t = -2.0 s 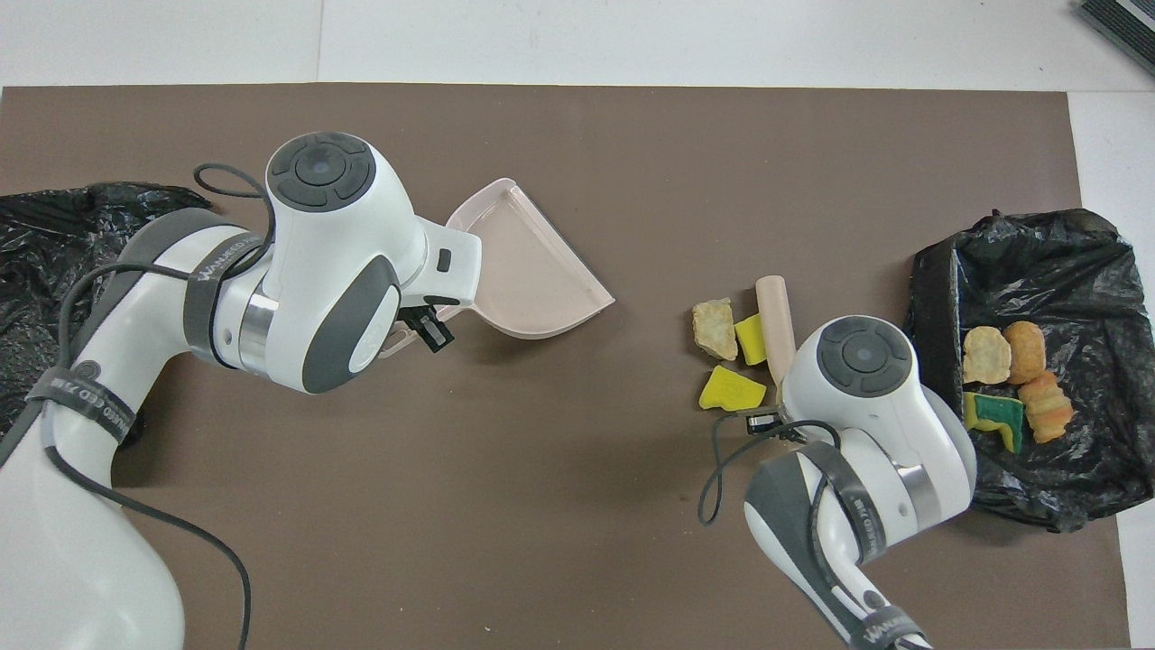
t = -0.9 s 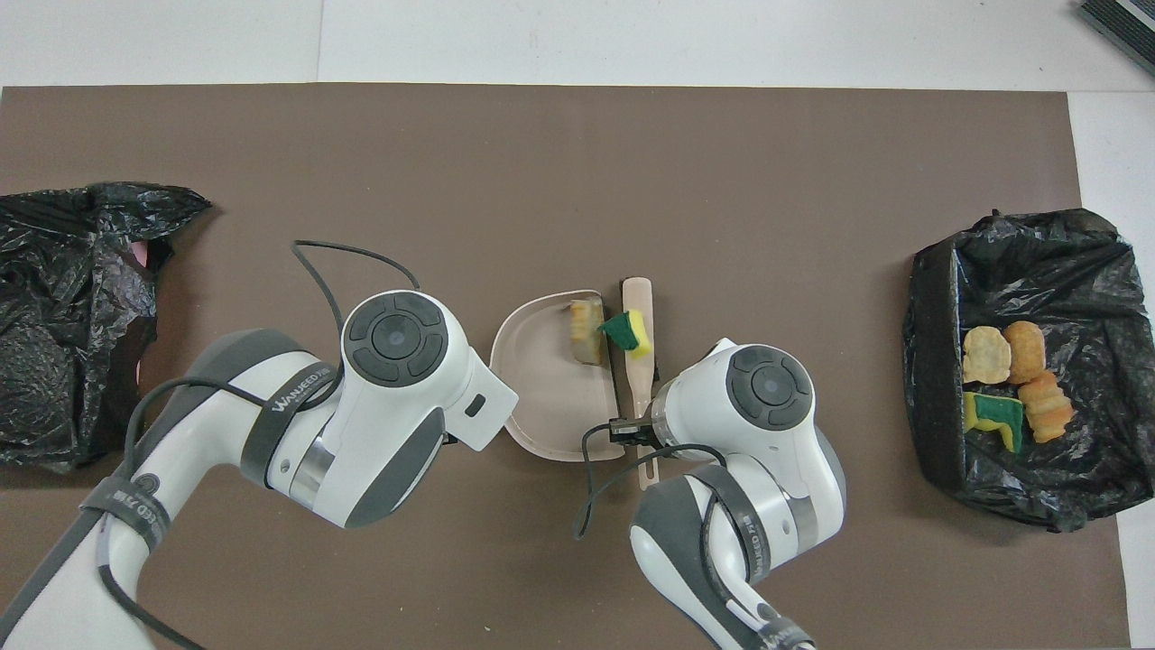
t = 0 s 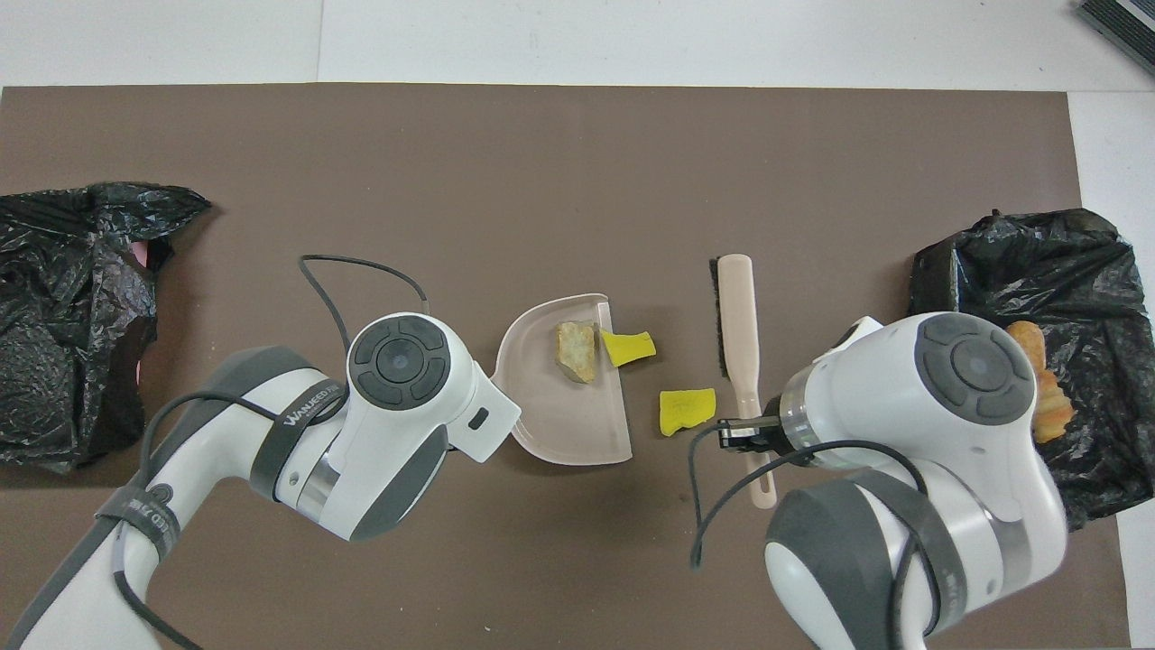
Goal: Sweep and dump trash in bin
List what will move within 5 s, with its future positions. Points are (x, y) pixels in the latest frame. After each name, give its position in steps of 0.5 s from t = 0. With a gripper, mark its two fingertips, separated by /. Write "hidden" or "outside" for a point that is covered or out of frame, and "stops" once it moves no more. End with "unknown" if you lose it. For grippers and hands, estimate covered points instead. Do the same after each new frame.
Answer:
pale pink dustpan: (547, 383) (557, 398) (552, 397) (536, 387) (480, 338) (384, 296) (231, 293) (112, 311) hidden hidden hidden
beige hand brush: (745, 376) (751, 431) (682, 428) (631, 429) (626, 482) (591, 534) (581, 542) stops
tan bread piece: (577, 350) (584, 362) (564, 365) (536, 358) (478, 307) (384, 264) (240, 258) (132, 271) hidden hidden hidden
yellow-green sponge piece: (628, 347) (633, 355) (599, 344) (559, 325) (502, 274) (411, 228) (274, 221) (146, 243) (69, 261) (15, 274) (20, 278)
yellow sponge piece: (686, 410) (686, 410) (610, 420) (534, 419) (476, 371) (380, 334) (232, 332) (119, 348) hidden hidden hidden
robot's left gripper: (453, 405)/(451, 382) (463, 416)/(461, 392) (467, 426)/(465, 402) (441, 411)/(439, 387) (381, 365)/(379, 341) (260, 317)/(258, 291) (78, 309)/(79, 280) outside outside outside outside
robot's right gripper: (769, 444)/(748, 445) (775, 491)/(755, 493) (645, 491)/(627, 491) (639, 488)/(620, 486) (638, 535)/(617, 533) (601, 611)/(581, 611) (591, 604)/(572, 604) (597, 594)/(564, 594) (629, 533)/(558, 532) (720, 437)/(640, 432) (933, 340)/(842, 337)

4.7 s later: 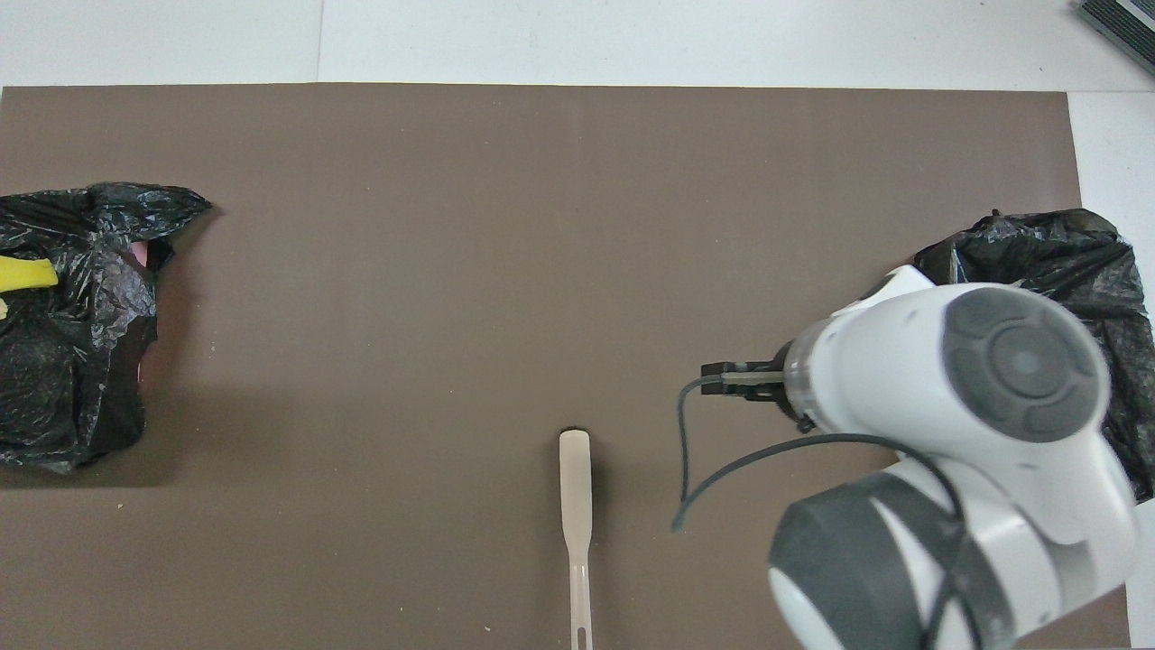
pale pink dustpan: hidden hidden hidden (47, 292) (92, 260) (244, 238) (362, 250) (467, 269) (573, 289) stops
robot's left gripper: outside outside outside outside outside (180, 330)/(150, 320) (384, 332)/(356, 326) (526, 345)/(501, 342) (585, 364)/(556, 363) (521, 300)/(450, 310) (361, 275)/(284, 273)
robot's right gripper: (804, 388)/(719, 384) (1046, 312)/(948, 305) outside/(1070, 327) outside/(1058, 328) outside/(1055, 350) outside/(1063, 340) stops

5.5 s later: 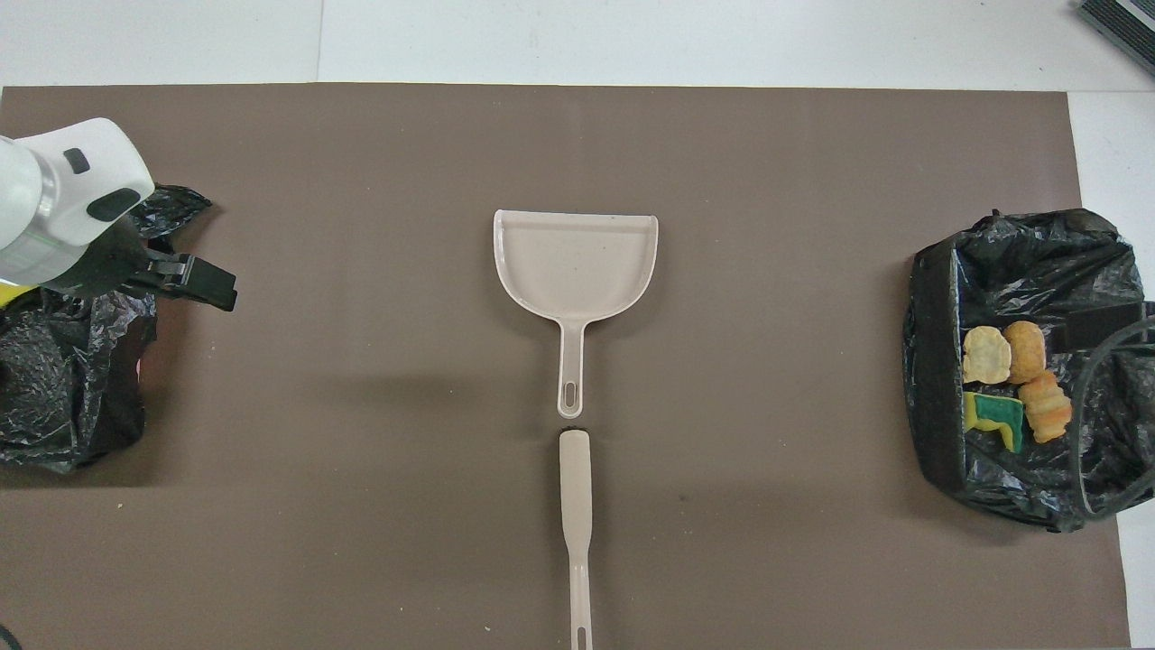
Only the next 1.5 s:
robot's left gripper: (226, 299)/(143, 288) (176, 344)/(82, 330) (173, 334)/(77, 324) (172, 334)/(76, 325)
robot's right gripper: outside/(1061, 339) outside/(1064, 339) outside/(1083, 342) (1123, 335)/(1041, 335)

